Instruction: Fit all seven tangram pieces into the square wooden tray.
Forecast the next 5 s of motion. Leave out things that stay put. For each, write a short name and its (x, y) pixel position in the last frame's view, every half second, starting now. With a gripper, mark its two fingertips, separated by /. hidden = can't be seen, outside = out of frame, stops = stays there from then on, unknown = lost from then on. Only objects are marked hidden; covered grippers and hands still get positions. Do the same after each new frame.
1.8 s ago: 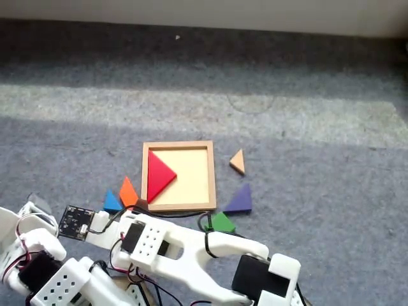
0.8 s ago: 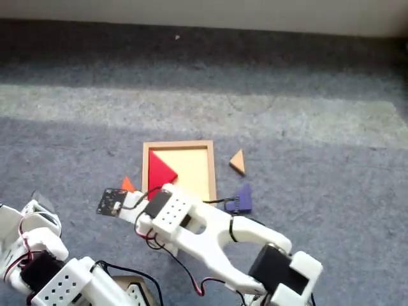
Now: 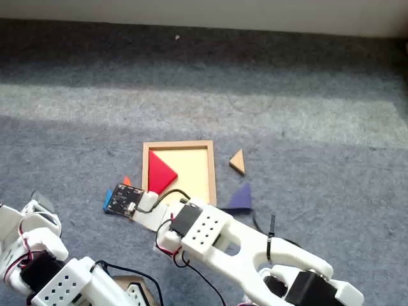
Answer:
large yellow triangle: hidden hidden hidden hidden (174, 209) (175, 205) (175, 192) (173, 171) hidden hidden hidden
right gripper: (178, 245)/(166, 234) (179, 241)/(167, 230) (180, 237)/(168, 226) (181, 233)/(170, 222) (179, 226)/(171, 209) (178, 217)/(173, 199) (178, 202)/(175, 183) (179, 178)/(177, 161) (187, 170)/(185, 153) (189, 171)/(184, 155) (188, 174)/(178, 161)

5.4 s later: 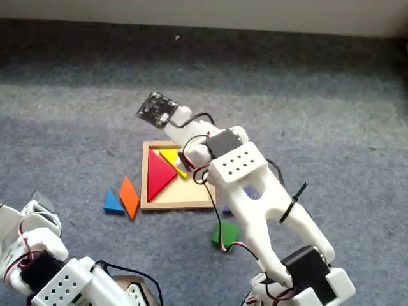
large yellow triangle: (184, 159) (184, 159) (178, 157) stops
left gripper: (31, 196)/(35, 191) (31, 196)/(35, 191) (31, 195)/(36, 190) (34, 194)/(39, 189) (42, 192)/(47, 187) (47, 191)/(52, 186) stops
right gripper: (196, 168)/(180, 163) (207, 175)/(194, 163) (198, 168)/(183, 156) (226, 156)/(207, 148) (246, 157)/(221, 154) (245, 162)/(224, 162) (234, 167)/(217, 169) (212, 175)/(196, 177) (202, 174)/(186, 177) (202, 168)/(184, 171) (219, 162)/(199, 163)

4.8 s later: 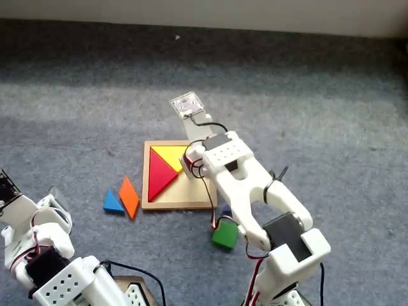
green square: (225, 235) (225, 235) (225, 235) (225, 235) (225, 235) (225, 235) (224, 233) (223, 232) (228, 233) (235, 233) (229, 235)
right gripper: (203, 166)/(184, 168) (243, 156)/(220, 155) (248, 177)/(224, 178) (244, 198)/(221, 198) (241, 209)/(217, 209) (237, 221)/(213, 221) (227, 222)/(204, 222) (225, 221)/(202, 221) (233, 219)/(210, 219) (244, 217)/(220, 217) (236, 229)/(214, 231)

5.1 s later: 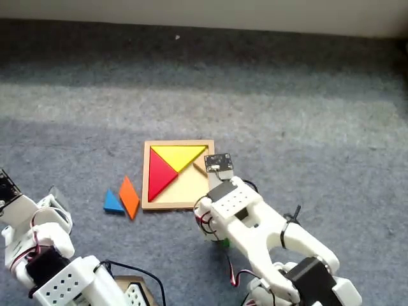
right gripper: (234, 231)/(212, 233) (233, 235)/(212, 237) (223, 221)/(203, 226) (208, 195)/(190, 204) (202, 176)/(185, 188) (202, 178)/(186, 191) (191, 190)/(172, 202) (190, 190)/(171, 202) (194, 187)/(176, 199) (198, 181)/(180, 192) (202, 188)/(180, 200)

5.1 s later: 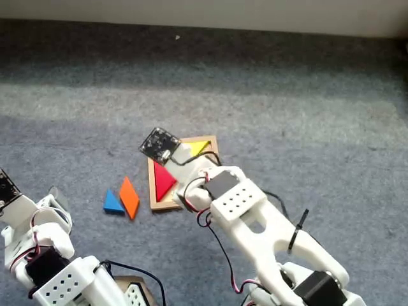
orange parallelogram: (129, 198) (129, 198) (129, 198) (129, 198) (126, 195) (123, 191) stops
small blue triangle: (112, 203) (112, 203) (112, 203) (112, 203) hidden (109, 200) (106, 198) stops
left gripper: (47, 191)/(53, 186) (51, 192)/(57, 188) (72, 198)/(84, 196) (99, 202)/(129, 205) (100, 200)/(126, 204) (100, 196)/(118, 198) (96, 188)/(109, 189) (93, 182)/(116, 182) (101, 181)/(133, 181) (98, 181)/(129, 179) (88, 180)/(117, 181)
right gripper: (203, 190)/(180, 203) (227, 186)/(205, 195) (276, 174)/(252, 173) (295, 174)/(272, 169) stops

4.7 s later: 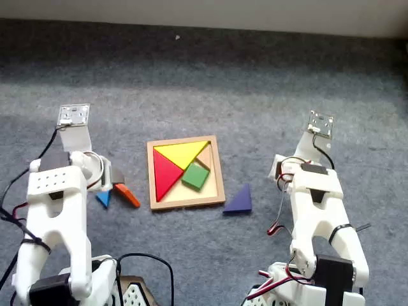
small blue triangle: (103, 196) (103, 196) (103, 197) (98, 195) hidden hidden hidden hidden (178, 196) (181, 199) (183, 198)
left gripper: (93, 180)/(123, 178) (85, 180)/(113, 184) (87, 186)/(111, 191) (90, 188)/(105, 192) (108, 187)/(119, 191) (130, 185)/(139, 192) (151, 184)/(158, 192) (171, 188)/(175, 199) (181, 187)/(184, 199) (183, 188)/(188, 202) (175, 190)/(182, 204)
right gripper: (294, 176)/(271, 171) (294, 176)/(271, 171) (294, 176)/(271, 171) (294, 176)/(271, 171) (298, 177)/(276, 171) (304, 179)/(283, 172) (309, 181)/(289, 172) stops

